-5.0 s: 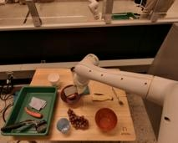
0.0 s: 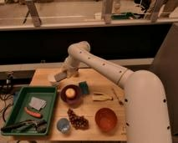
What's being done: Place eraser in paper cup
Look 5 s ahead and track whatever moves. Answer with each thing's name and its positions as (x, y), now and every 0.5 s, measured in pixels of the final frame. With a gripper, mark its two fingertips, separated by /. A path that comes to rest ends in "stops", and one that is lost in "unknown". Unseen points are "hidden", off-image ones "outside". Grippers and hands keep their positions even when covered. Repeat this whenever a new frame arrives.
gray rectangular eraser: (61, 76) (60, 76) (59, 76) (58, 75) (57, 75) (56, 75) (55, 73) (56, 72) stops
robot's right gripper: (65, 75)/(65, 74) (62, 74)/(62, 73) (62, 74)/(62, 73) (62, 73)/(61, 72) (61, 73)/(60, 72) (62, 74)/(59, 71) (59, 71)/(58, 71) (59, 69)/(58, 69) (59, 68)/(58, 68) (57, 68)/(56, 67) (57, 67)/(56, 67)

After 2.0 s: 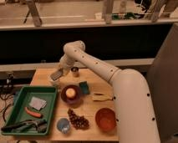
gray rectangular eraser: (57, 75) (56, 75) (55, 73) (56, 72) (56, 71) (55, 71) (55, 71) (55, 71) (51, 70) (50, 71) (50, 71)
robot's right gripper: (61, 73)/(60, 72) (62, 74)/(59, 71) (59, 71)/(58, 71) (59, 69)/(58, 69) (59, 68)/(58, 68) (57, 68)/(56, 67) (57, 67)/(56, 67) (56, 66)/(55, 66) (52, 66)/(52, 66) (50, 67)/(49, 67) (51, 67)/(50, 67)

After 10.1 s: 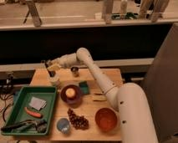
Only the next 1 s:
robot's right gripper: (50, 67)/(50, 67) (52, 67)/(51, 68) (54, 66)/(51, 73)

